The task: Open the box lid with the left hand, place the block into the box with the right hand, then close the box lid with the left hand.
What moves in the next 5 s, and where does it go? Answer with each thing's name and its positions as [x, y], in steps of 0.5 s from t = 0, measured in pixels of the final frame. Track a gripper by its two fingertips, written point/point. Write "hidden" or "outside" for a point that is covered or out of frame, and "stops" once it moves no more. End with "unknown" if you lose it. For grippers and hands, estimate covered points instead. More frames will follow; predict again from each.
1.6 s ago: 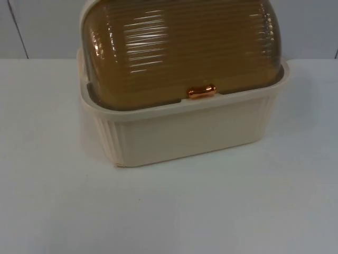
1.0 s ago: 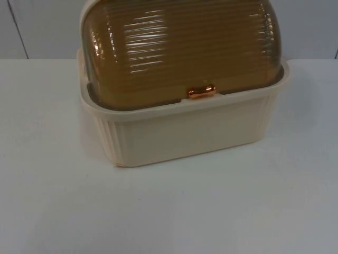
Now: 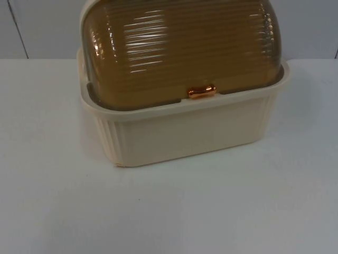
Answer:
robot's left gripper: outside outside outside outside outside [141, 31]/[166, 90] [202, 52]/[205, 114] [219, 91]/[220, 100] [209, 99]/[209, 99] [207, 92]/[207, 92] [215, 98]/[215, 98]

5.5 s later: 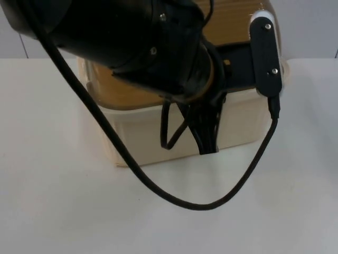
ribbed amber box lid: [181, 49] [181, 49] [181, 46] [181, 38] [181, 27] [179, 12] [177, 16] stops
robot's left gripper: [211, 101]/[211, 101] [208, 106]/[208, 106] [204, 102]/[204, 102] [199, 93]/[199, 93] [199, 70]/[199, 70] [176, 24]/[176, 24] [173, 16]/[173, 16] [207, 13]/[207, 13] outside outside outside

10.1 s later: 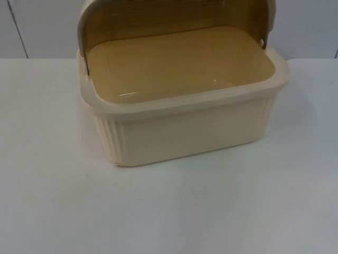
red block: hidden hidden hidden [289, 1] [268, 18] [239, 38] [217, 53] [205, 88] [201, 94] stops
robot's right gripper: outside outside outside outside [269, 3]/outside [232, 28]/[256, 24] [215, 58]/[237, 52] [204, 66]/[244, 54] [221, 58]/[265, 46] [257, 53]/[305, 38] outside

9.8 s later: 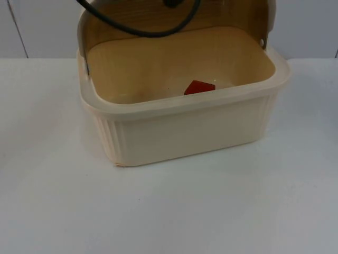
ribbed amber box lid: [177, 16] [177, 15] [178, 12] [179, 12] [181, 26] [181, 45] [181, 49] stops
robot's left gripper: outside outside outside [196, 8]/[196, 8] [206, 40]/[206, 40] [189, 83]/[189, 83] [206, 39]/[206, 39] outside outside outside outside

